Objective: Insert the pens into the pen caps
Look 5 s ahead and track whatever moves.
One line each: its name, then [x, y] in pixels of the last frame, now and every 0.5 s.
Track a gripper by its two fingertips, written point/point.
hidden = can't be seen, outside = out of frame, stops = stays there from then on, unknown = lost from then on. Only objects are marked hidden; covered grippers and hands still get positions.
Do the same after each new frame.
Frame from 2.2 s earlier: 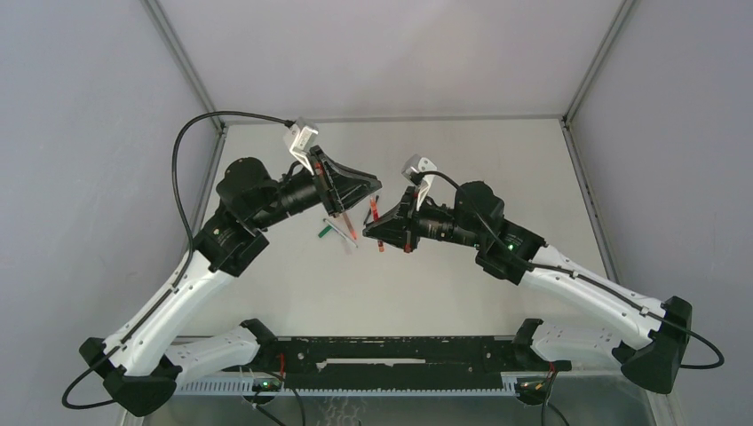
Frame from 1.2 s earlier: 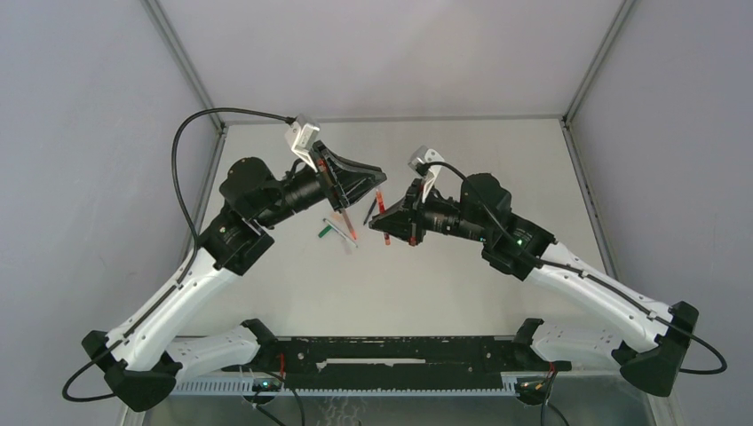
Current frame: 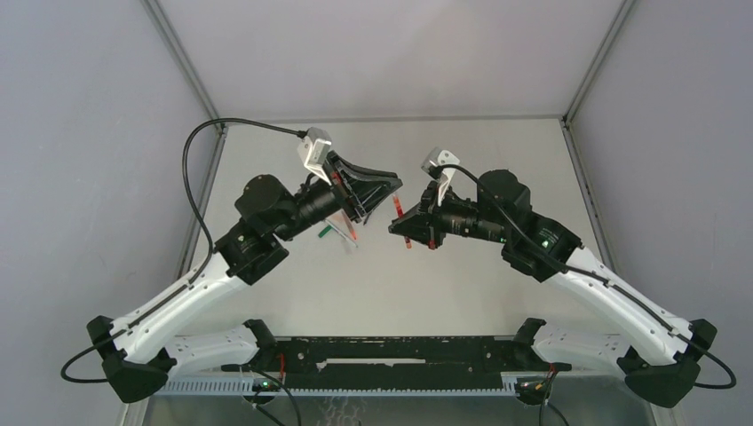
red pen: [402, 221] [411, 222] [416, 223] [419, 225] [418, 228] [416, 229] [413, 230] [409, 233] [406, 235] stops
clear pen cap: [393, 188] [402, 191] [405, 193] [403, 196] [399, 199] [395, 200] [387, 202] [381, 204] stops
robot's left gripper: [401, 181]/[403, 183] [414, 189]/[416, 191] [417, 186]/[419, 189] [407, 189]/[408, 192] [404, 192]/[405, 194] [400, 194]/[401, 196] [386, 194]/[387, 196] [382, 195]/[383, 197] stops
robot's right gripper: [393, 220]/[393, 220] [404, 224]/[404, 224] [407, 216]/[407, 216] [413, 223]/[413, 223] [409, 228]/[409, 228] [407, 230]/[407, 230] [407, 230]/[407, 230] [403, 234]/[403, 234] [395, 240]/[395, 240] stops

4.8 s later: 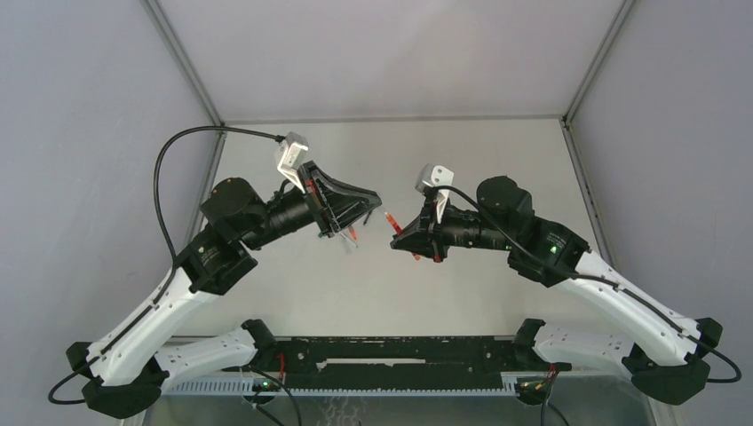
red pen: [402, 235] [402, 235] [404, 234] [403, 235] [403, 235] [403, 235] [403, 235] [407, 237] [414, 242] [426, 246] [433, 237]
clear pen cap: [378, 206] [380, 206] [381, 205] [382, 205] [382, 206] [383, 208] [385, 209] [389, 212] [397, 216] [408, 221] [415, 212]
robot's left gripper: [378, 195]/[380, 197] [381, 196]/[382, 198] [383, 195]/[384, 197] [377, 191]/[378, 193] [381, 194]/[383, 196] [385, 200]/[386, 202] [389, 202]/[390, 204] [393, 206]/[395, 208] [402, 208]/[403, 210] [415, 219]/[417, 221] [429, 211]/[431, 213]
robot's right gripper: [393, 240]/[393, 240] [392, 239]/[392, 239] [393, 239]/[393, 239] [393, 240]/[393, 240] [392, 241]/[392, 241] [393, 240]/[393, 240] [393, 241]/[393, 241] [399, 242]/[399, 242] [404, 240]/[404, 240] [418, 247]/[418, 247] [429, 236]/[429, 236]

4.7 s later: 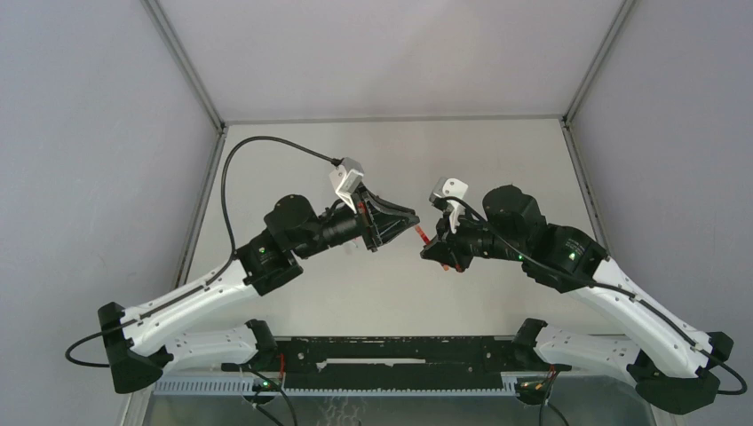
red pen: [431, 247] [434, 233] [436, 219] [439, 215] [441, 211] [450, 212] [459, 214] [454, 213] [449, 212] [435, 214] [418, 208]
clear pen cap: [413, 221] [416, 208] [419, 194] [425, 190] [431, 185] [454, 180] [476, 177] [470, 173] [463, 170] [444, 174] [420, 170]
robot's left gripper: [421, 220]/[422, 222] [430, 206]/[431, 209] [432, 196]/[433, 199] [430, 200]/[431, 203] [421, 225]/[428, 240] [380, 204]/[395, 220] [364, 194]/[384, 207] [358, 192]/[380, 205] [349, 180]/[374, 195] [322, 156]/[342, 185] [316, 141]/[343, 151]
robot's right gripper: [423, 247]/[423, 247] [430, 231]/[430, 231] [427, 216]/[427, 216] [428, 220]/[428, 220] [426, 210]/[426, 210] [437, 206]/[437, 206] [435, 214]/[435, 214] [439, 206]/[439, 206] [431, 209]/[431, 209] [410, 226]/[410, 226] [404, 210]/[404, 210]

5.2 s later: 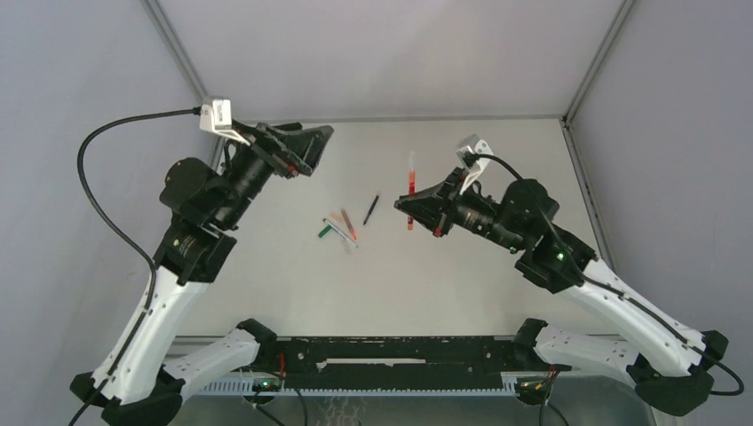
red pen: [411, 199] [404, 201] [402, 205] [404, 210] [404, 214] [402, 221] [394, 226] [390, 228] [389, 227] [390, 224] [393, 218]
clear pen cap: [412, 162] [398, 169] [393, 176] [395, 182] [396, 187] [393, 193] [386, 195] [382, 196] [382, 195] [384, 192] [385, 188]
robot's left gripper: [304, 124]/[331, 126] [274, 69]/[285, 59] [278, 58]/[278, 51] [274, 63]/[271, 57] [272, 64]/[265, 60] [287, 87]/[287, 85] [333, 133]/[347, 144] [361, 152]/[375, 174] [384, 171]/[393, 188] [391, 183]/[395, 190] [394, 183]/[394, 183]
robot's right gripper: [400, 198]/[400, 198] [396, 191]/[396, 191] [391, 213]/[391, 213] [394, 212]/[394, 212] [395, 216]/[395, 216] [392, 224]/[392, 224] [380, 232]/[380, 232] [376, 234]/[376, 234] [376, 229]/[376, 229] [377, 227]/[377, 227] [380, 219]/[380, 219]

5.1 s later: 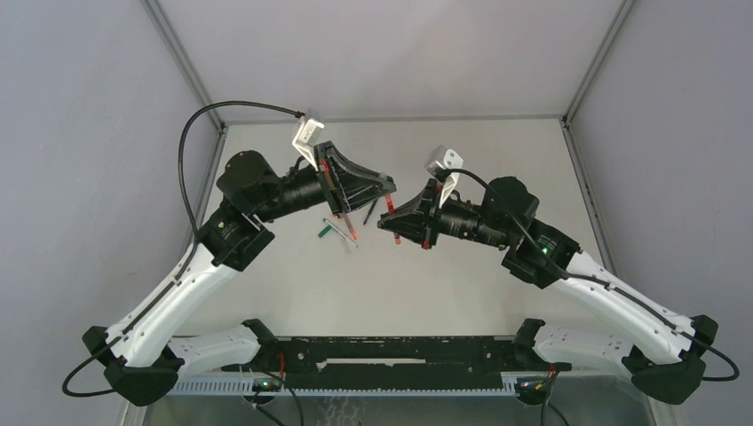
red pen: [393, 218] [400, 217] [399, 213] [398, 196] [396, 184] [399, 187] [420, 185] [429, 188] [424, 217] [421, 244] [422, 259]
clear pen cap: [385, 187] [389, 188] [388, 185] [387, 169] [384, 158] [387, 165] [412, 159] [425, 157] [419, 188] [412, 217] [412, 236]
robot's left gripper: [394, 182]/[394, 182] [396, 183]/[396, 183] [398, 183]/[398, 183] [400, 166]/[400, 166] [400, 154]/[400, 154] [404, 162]/[404, 162] [404, 180]/[411, 194] [383, 174]/[397, 191] [336, 195]/[359, 197] [324, 212]/[348, 210] [321, 216]/[344, 214]
robot's right gripper: [381, 218]/[381, 218] [390, 215]/[390, 215] [388, 209]/[388, 209] [386, 189]/[386, 189] [382, 176]/[382, 176] [389, 183]/[389, 183] [401, 186]/[401, 186] [417, 187]/[417, 187] [419, 212]/[419, 212] [421, 249]/[421, 249] [425, 265]/[425, 265]

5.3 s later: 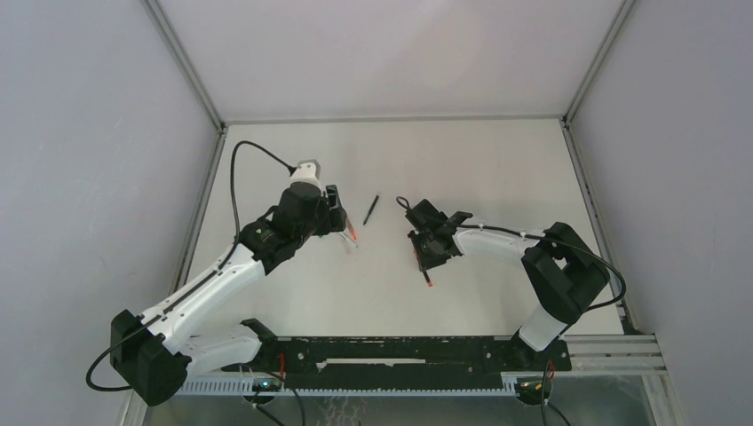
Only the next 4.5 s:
black pen: [372, 208] [372, 208] [372, 208] [372, 208] [372, 208] [372, 208] [371, 211] [372, 215] [379, 226] [387, 254]
robot's left gripper: [320, 215]/[344, 213] [319, 217]/[343, 214] [338, 207]/[356, 205] [358, 197]/[375, 197] [361, 203]/[376, 204] [362, 209]/[374, 211] [366, 215]/[370, 215] [367, 224]/[367, 224] [375, 226]/[376, 226] [380, 260]/[381, 260]
robot's right gripper: [423, 267]/[427, 266] [417, 261]/[425, 259] [424, 247]/[431, 245] [432, 254]/[437, 253] [433, 254]/[438, 253] [434, 256]/[437, 255] [433, 256]/[436, 255] [432, 242]/[440, 238] [421, 248]/[429, 228] [412, 270]/[407, 248]

